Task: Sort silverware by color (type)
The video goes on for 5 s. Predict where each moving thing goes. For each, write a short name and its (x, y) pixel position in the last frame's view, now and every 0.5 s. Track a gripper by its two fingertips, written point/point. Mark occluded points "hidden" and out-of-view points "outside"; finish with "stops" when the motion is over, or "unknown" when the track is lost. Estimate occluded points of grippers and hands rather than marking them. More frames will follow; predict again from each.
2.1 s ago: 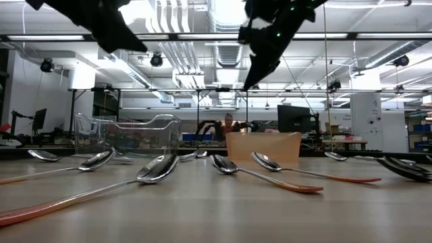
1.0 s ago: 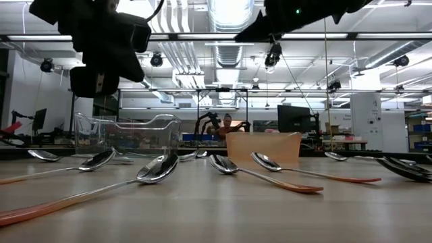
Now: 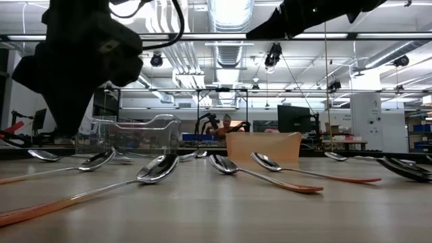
copper-handled spoon: (59, 169) (59, 169) (59, 169) (59, 169) (59, 169) (66, 169) (67, 149) (66, 78) hidden hidden hidden
robot's left gripper: (70, 136)/(70, 136) (80, 148)/(83, 148) (78, 161)/(91, 163) (69, 167)/(77, 169) (74, 172)/(78, 173) (76, 175)/(78, 175) (87, 151)/(88, 151) (71, 64)/(71, 64) outside outside outside
robot's right gripper: (245, 37)/(245, 37) (245, 37)/(245, 37) (246, 39)/(245, 39) (247, 42)/(247, 42) (248, 44)/(247, 45) (248, 44)/(247, 45) (248, 44)/(247, 44) (248, 44)/(247, 44) (248, 45)/(248, 46) (250, 50)/(250, 50) (250, 50)/(250, 50)

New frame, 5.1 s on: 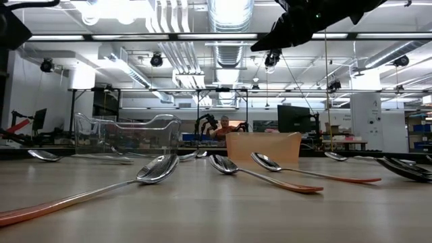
robot's left gripper: outside outside outside outside outside outside outside outside (42, 63)/(43, 61) (121, 87)/(121, 87) (173, 50)/(173, 50)
robot's right gripper: (250, 50)/(250, 50) (250, 50)/(250, 50) (251, 51)/(250, 51) (251, 51)/(250, 51) (251, 51)/(250, 51) (251, 51)/(250, 51) (251, 51)/(250, 51) (252, 52)/(251, 53) (250, 50)/(250, 50) (258, 62)/(258, 64) (262, 67)/(263, 70)

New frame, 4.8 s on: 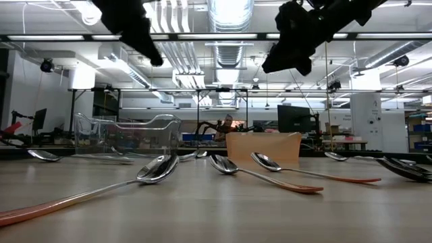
robot's left gripper: (162, 62)/(162, 62) (183, 45)/(183, 45) (181, 43)/(181, 43) (180, 48)/(180, 48) (175, 54)/(175, 54) stops
robot's right gripper: (262, 68)/(263, 71) (260, 63)/(262, 67) (284, 87)/(287, 90) (309, 120)/(314, 122) (309, 122)/(313, 122) (332, 123)/(334, 122) (354, 147)/(357, 146) (353, 149)/(360, 147) (358, 158)/(367, 155) (357, 164)/(364, 163) (358, 164)/(359, 164)

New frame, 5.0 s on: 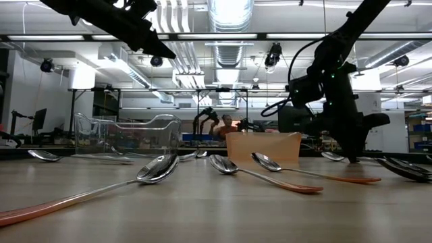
silver spoon: (365, 159) (360, 148) (342, 118) (316, 118) (291, 117) (271, 118) (271, 123) (272, 126) (272, 128) stops
robot's right gripper: (358, 164)/(359, 164) (352, 148)/(353, 147) (337, 119)/(337, 119) (294, 92)/(295, 92) (282, 108)/(283, 108) (268, 121)/(268, 121) (264, 123)/(264, 123) (264, 130)/(265, 130) stops

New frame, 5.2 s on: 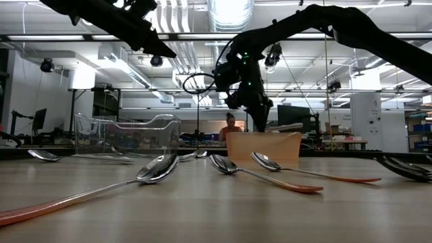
silver spoon: (271, 130) (272, 139) stops
robot's left gripper: (174, 56)/(174, 56) (174, 56)/(174, 56) (174, 56)/(174, 56) (173, 57)/(173, 57) (170, 57)/(170, 57) (145, 49)/(145, 49) (137, 36)/(137, 36) (159, 32)/(159, 32) (178, 35)/(178, 35) (181, 33)/(181, 33) (181, 33)/(181, 33)
robot's right gripper: (263, 133)/(263, 133) (262, 133)/(262, 133) (255, 120)/(256, 120) (243, 93)/(243, 94) (230, 67)/(231, 69) (234, 78)/(233, 79) (251, 122)/(250, 122) (262, 141)/(261, 141) (268, 146)/(267, 145) (271, 146)/(269, 146) (258, 142)/(257, 142)

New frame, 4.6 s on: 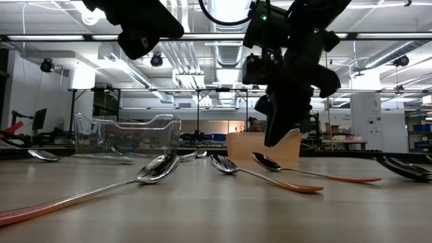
copper-handled spoon: (312, 172) (312, 172) (312, 172) (312, 172) (311, 168) (294, 138) (264, 89) (235, 41) (227, 26) (217, 26) (206, 23)
robot's left gripper: (181, 33)/(181, 33) (181, 33)/(181, 33) (181, 34)/(181, 34) (182, 32)/(182, 32) (183, 31)/(183, 31) (185, 34)/(185, 34) (190, 36)/(190, 36) (200, 27)/(200, 27) (203, 18)/(204, 18) (210, 17)/(213, 8) (214, 20)/(216, 12)
robot's right gripper: (273, 145)/(271, 146) (259, 143)/(258, 143) (268, 148)/(261, 150) (266, 163)/(259, 164) (261, 164)/(259, 164) (249, 153)/(249, 153) (217, 62)/(217, 62) outside outside outside outside

